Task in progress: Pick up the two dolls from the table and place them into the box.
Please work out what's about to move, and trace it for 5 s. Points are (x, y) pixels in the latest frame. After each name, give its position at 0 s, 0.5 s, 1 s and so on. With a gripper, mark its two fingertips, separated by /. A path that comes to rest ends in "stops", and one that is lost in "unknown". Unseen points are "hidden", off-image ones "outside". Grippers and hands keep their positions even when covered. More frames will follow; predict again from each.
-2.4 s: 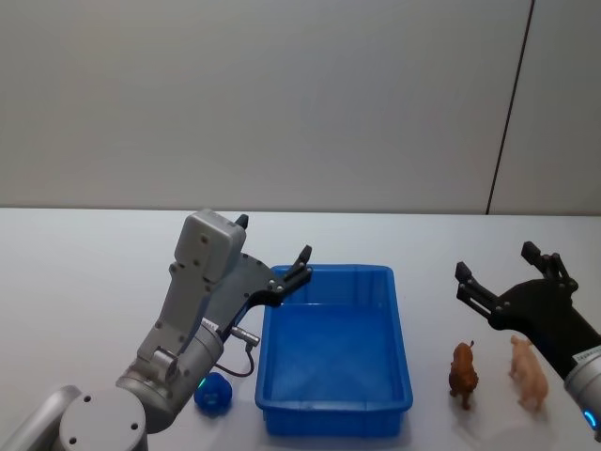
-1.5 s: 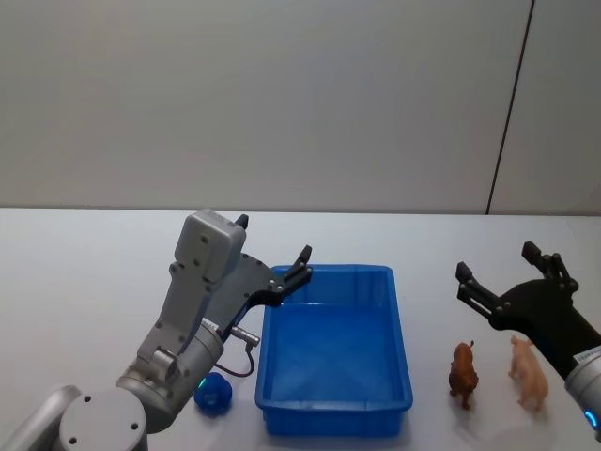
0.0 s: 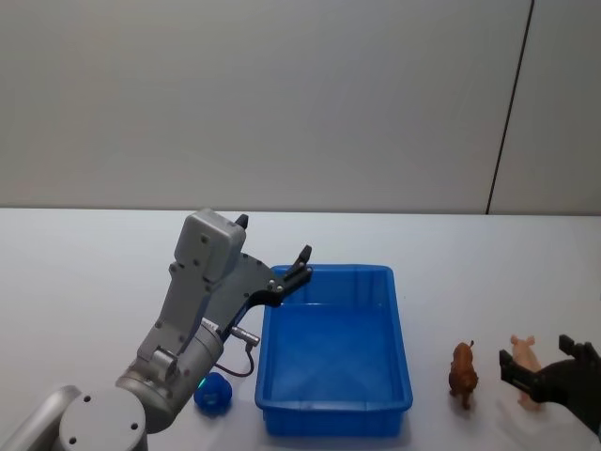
pink toy pig: (529, 373) (529, 373) (529, 373) (526, 369) (515, 334) (470, 306) (410, 309) (375, 346) (369, 365) stops
robot's right gripper: (510, 335)/(566, 321) (509, 350)/(564, 340) (508, 356)/(552, 350) (516, 356)/(536, 354) (510, 323)/(530, 320) (468, 289)/(487, 283) (399, 300)/(417, 290) (353, 323)/(384, 303) (362, 316)/(409, 287) (405, 319)/(455, 293) (434, 339)/(484, 316)

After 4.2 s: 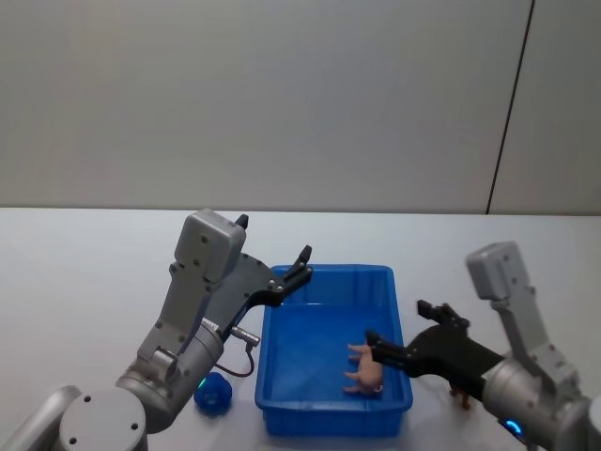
pink toy pig: (369, 365) (369, 365) (369, 365) (369, 365) (369, 365) (369, 365) (369, 365) (369, 365) (363, 363) (355, 360) (355, 360)
brown toy lion: (463, 374) (463, 374) (463, 374) (464, 372) (465, 368) (467, 365) (432, 345) (396, 326) (340, 364) (300, 378) (300, 378)
robot's right gripper: (380, 313)/(429, 285) (420, 328)/(470, 303) (439, 347)/(489, 325) (442, 358)/(492, 337) (453, 355)/(488, 341) (461, 348)/(483, 340) (446, 310)/(469, 300) (395, 292)/(417, 279) (360, 307)/(396, 284) (376, 310)/(424, 279) (419, 315)/(468, 286)

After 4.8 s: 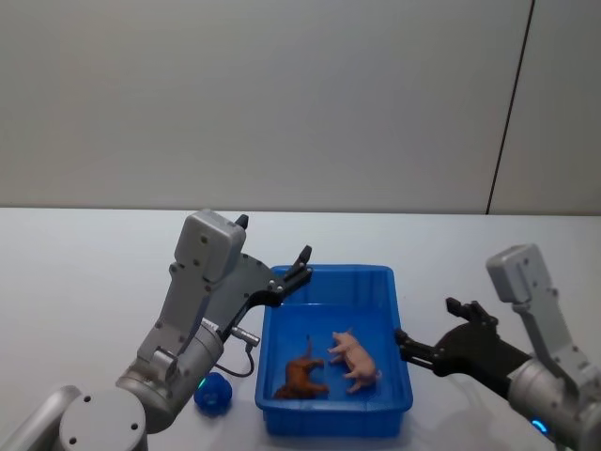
round blue toy: (213, 394) (213, 394) (213, 394) (213, 394) (213, 394) (213, 394) (213, 394) (213, 393) (218, 375) (248, 329) (279, 317)
robot's left gripper: (252, 190)/(312, 220) (251, 191)/(310, 221) (215, 214)/(274, 243) (181, 270)/(239, 294) (173, 317)/(227, 339) (182, 330)/(233, 354) (195, 340)/(240, 363) (210, 350)/(233, 362) (220, 337)/(233, 344) (247, 279)/(257, 285) (296, 248)/(312, 259)
robot's right gripper: (405, 312)/(454, 283) (434, 318)/(483, 290) (442, 320)/(492, 292) stops

